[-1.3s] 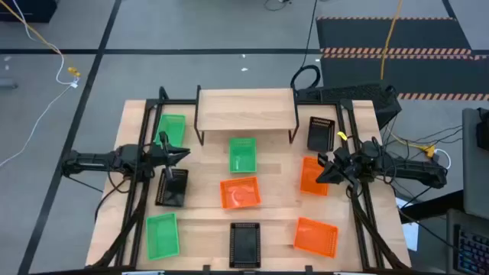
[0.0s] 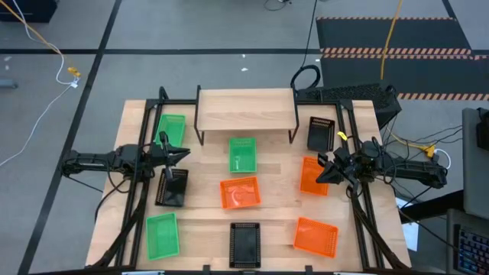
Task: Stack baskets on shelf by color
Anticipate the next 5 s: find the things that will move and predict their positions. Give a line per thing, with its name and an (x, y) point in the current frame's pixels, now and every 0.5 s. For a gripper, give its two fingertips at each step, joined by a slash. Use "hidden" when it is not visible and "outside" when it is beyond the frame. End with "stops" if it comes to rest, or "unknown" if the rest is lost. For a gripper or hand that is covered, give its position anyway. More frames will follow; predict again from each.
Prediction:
green plastic basket: (170, 131) (170, 131) (170, 131) (170, 131) (170, 131) (170, 131) (170, 131) (170, 131) (173, 129) (179, 115) (184, 86)
robot's left gripper: (191, 150)/(191, 152) (191, 150)/(191, 152) (191, 150)/(191, 152) (180, 140)/(180, 142) (184, 133)/(186, 135) (179, 130)/(186, 141) (173, 134)/(182, 142) (174, 138)/(181, 144) (178, 143)/(180, 144) (173, 134)/(173, 134) (180, 103)/(180, 103)
robot's right gripper: (316, 182)/(316, 182) (316, 182)/(316, 182) (314, 167)/(314, 167) (307, 156)/(307, 156) (305, 161)/(305, 161) (301, 156)/(301, 156) (300, 160)/(300, 160) (300, 161)/(300, 161) (300, 163)/(300, 163) (300, 160)/(300, 160) (300, 158)/(300, 158)

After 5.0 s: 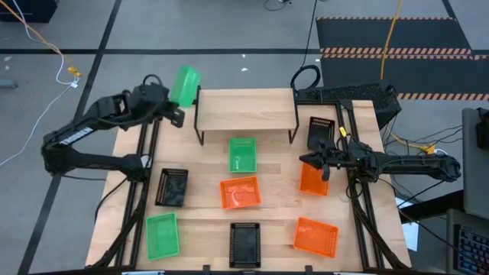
green plastic basket: (184, 86) (198, 88) (211, 90) (220, 91) (216, 93) (219, 100) (225, 105) (228, 105) (228, 104) (219, 105) (213, 107)
robot's left gripper: (180, 103)/(180, 103) (201, 100)/(201, 100) (212, 110)/(213, 110) (215, 106)/(216, 107) (213, 102)/(213, 102) (209, 112)/(211, 112) (223, 104)/(227, 111) (215, 112)/(214, 121) (215, 111)/(214, 118) (216, 118)/(216, 119) (215, 120)/(215, 124)
robot's right gripper: (300, 158)/(300, 158) (301, 150)/(301, 150) (305, 145)/(305, 145) (303, 151)/(303, 151) (304, 151)/(304, 151) (312, 134)/(312, 134) (313, 128)/(313, 128) (304, 123)/(304, 123) stops

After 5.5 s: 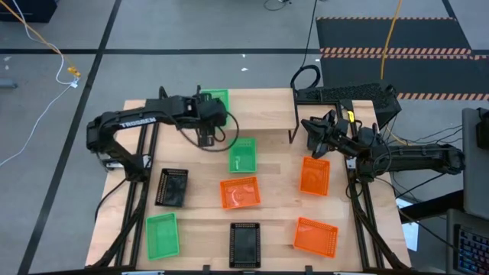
green plastic basket: (243, 155) (243, 155) (243, 155) (243, 155) (248, 159) (234, 107) (222, 107) (214, 106) stops
robot's left gripper: (214, 115)/(214, 125) (242, 158)/(240, 168) (240, 165)/(239, 173) (240, 169)/(239, 176) (239, 171)/(239, 172) (227, 127)/(227, 127) (208, 114)/(208, 114) (208, 115)/(208, 119) (214, 122)/(215, 125) (203, 176)/(204, 180) (179, 236)/(180, 240)
robot's right gripper: (303, 119)/(303, 119) (303, 122)/(303, 122) (303, 124)/(303, 124) (303, 124)/(303, 124) (304, 123)/(304, 123) (304, 123)/(304, 123) (304, 123)/(304, 123) (304, 123)/(304, 123) (292, 133)/(292, 133) (281, 138)/(281, 136) (286, 124)/(287, 122)

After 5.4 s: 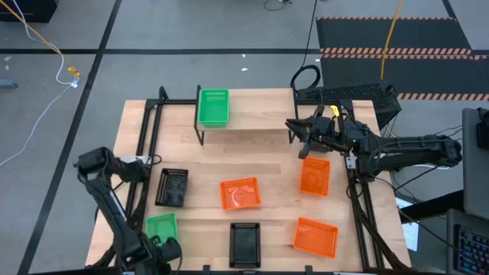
green plastic basket: (163, 236) (163, 236) (163, 236) (166, 230) (181, 197) (196, 165) (203, 141) (210, 119) (213, 105) stops
robot's left gripper: (168, 270)/(169, 273) (162, 264)/(163, 267) (163, 253)/(166, 263) (164, 251)/(166, 258) (172, 253)/(172, 253) (183, 191)/(183, 191) (204, 116)/(204, 116) (214, 109)/(214, 110) (211, 112)/(211, 115) (211, 124)/(211, 127) (201, 148)/(202, 151)
robot's right gripper: (287, 121)/(288, 119) (284, 122)/(285, 120) (283, 123)/(284, 121) (283, 123)/(284, 120) (283, 123)/(284, 121) (288, 123)/(289, 121) (288, 124)/(289, 122) (287, 125)/(288, 122) (287, 125)/(288, 122) (287, 126)/(288, 123) (283, 141)/(284, 139)

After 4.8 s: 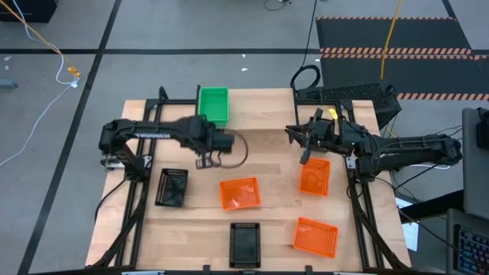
orange plastic basket: (240, 193) (240, 193) (240, 193) (240, 193) (236, 193) (247, 192) (248, 192) (248, 192) (249, 186) (249, 180) (257, 138)
robot's left gripper: (203, 140)/(204, 143) (224, 169)/(224, 172) (235, 172)/(235, 176) (224, 191)/(223, 194) (224, 192)/(218, 200) (227, 191)/(226, 193) (234, 182)/(232, 187) (233, 187)/(231, 192) (232, 195)/(230, 200) (234, 191)/(231, 194) (252, 159)/(252, 159)
robot's right gripper: (286, 128)/(287, 126) (271, 160)/(271, 156) (280, 175)/(282, 169) (280, 174)/(282, 168) (280, 173)/(282, 167) (280, 173)/(282, 167) (277, 168)/(279, 162) stops

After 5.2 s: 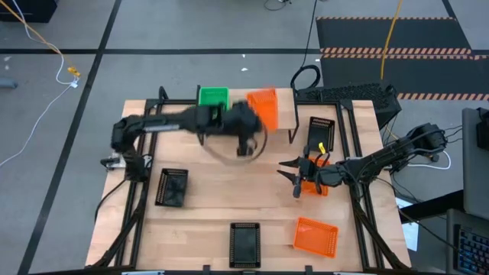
orange plastic basket: (263, 111) (249, 104) (244, 107) stops
orange plastic basket: (315, 176) (315, 176) (315, 176) (315, 176) (315, 176) (315, 176) (313, 176) (309, 176) (275, 138) (245, 92) (241, 95)
robot's left gripper: (257, 130)/(257, 130) (244, 120)/(244, 120) (240, 121)/(240, 125) (252, 127)/(252, 135) (301, 171)/(299, 179) (314, 190)/(312, 197) (307, 185)/(306, 192) (295, 191)/(295, 191) (263, 151)/(263, 152) (237, 112)/(237, 112) (234, 115)/(234, 116)
robot's right gripper: (277, 169)/(279, 163) (278, 171)/(280, 165) (278, 172)/(280, 166) (283, 166)/(285, 160) (331, 128)/(333, 122) (325, 137)/(325, 131) (325, 136)/(326, 130) (327, 134)/(328, 129) stops

